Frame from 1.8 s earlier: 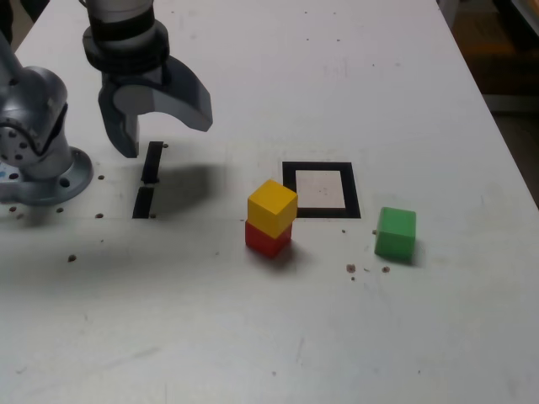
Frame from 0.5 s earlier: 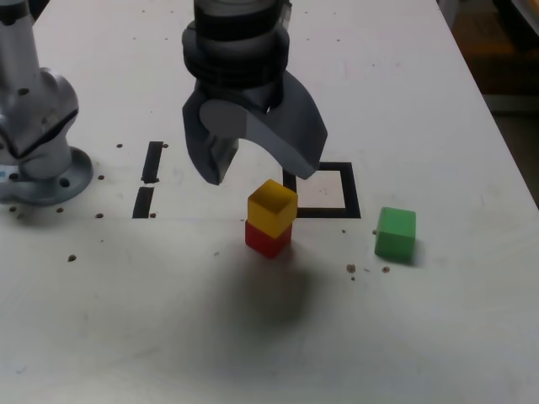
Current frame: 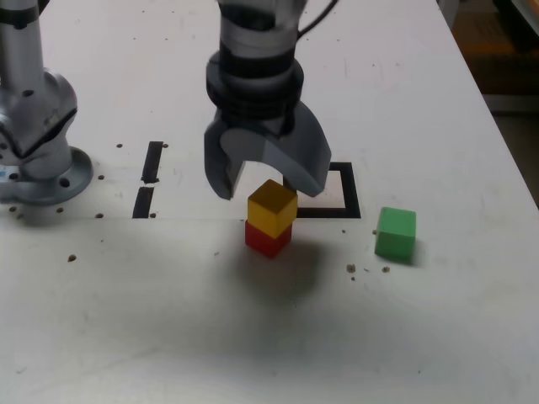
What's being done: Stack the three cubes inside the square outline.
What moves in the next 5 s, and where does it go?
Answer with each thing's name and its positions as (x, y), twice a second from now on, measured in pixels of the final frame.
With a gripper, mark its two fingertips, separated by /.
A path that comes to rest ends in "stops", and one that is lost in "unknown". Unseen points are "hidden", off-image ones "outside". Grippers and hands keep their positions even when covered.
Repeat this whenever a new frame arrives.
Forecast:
yellow cube: (272, 208) (272, 208) (264, 211) (266, 177) (270, 134) (274, 117) (276, 118) (279, 119) hidden hidden hidden
red cube: (269, 230) (269, 230) (269, 230) (269, 230) (269, 230) (269, 230) (269, 230) (269, 230) (269, 221) (270, 209) (277, 193)
gripper: (314, 203)/(237, 183) (297, 215)/(245, 200) (282, 211)/(251, 202) (286, 136)/(259, 132) (285, 108)/(262, 107) (314, 116)/(254, 111) (305, 130)/(227, 123) (301, 278)/(229, 237) (284, 255)/(220, 218) (287, 253)/(250, 235) (289, 200)/(264, 192)

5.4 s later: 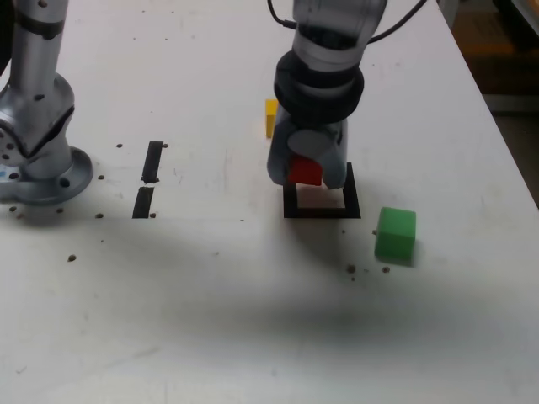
yellow cube: (280, 119) (280, 119) (280, 119) (280, 119) (280, 119) (281, 116) (294, 122) (313, 142) (318, 153) stops
red cube: (306, 162) (314, 172) (318, 179) stops
gripper: (316, 177)/(291, 172) (347, 193)/(299, 186) (342, 145)/(266, 135) (315, 111)/(249, 104) (300, 122)/(250, 116) (281, 125)/(257, 122) (302, 113)/(280, 110) (318, 145)/(295, 141) (335, 160)/(298, 153) (368, 159)/(293, 143) (449, 185)/(358, 165)

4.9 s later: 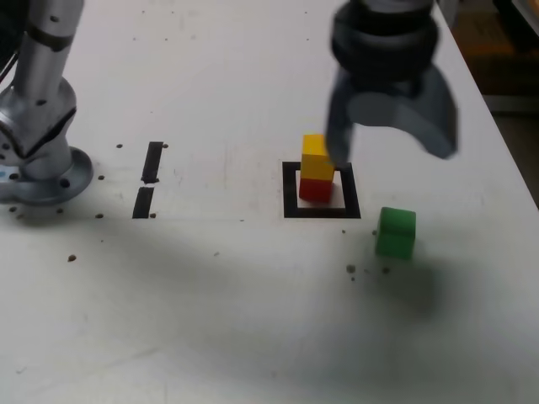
green cube: (396, 233) (396, 233) (396, 233) (390, 226) (320, 121) (306, 100) (315, 119) (320, 130) (326, 135) stops
gripper: (438, 165)/(347, 147) (435, 233)/(358, 208) (408, 247)/(364, 231) (393, 235)/(372, 228) (327, 115)/(304, 109) (315, 107)/(293, 103) (324, 129)/(301, 124) (367, 145)/(295, 127) (357, 112)/(275, 94) (224, 87)/(142, 70) (183, 131)/(106, 113)

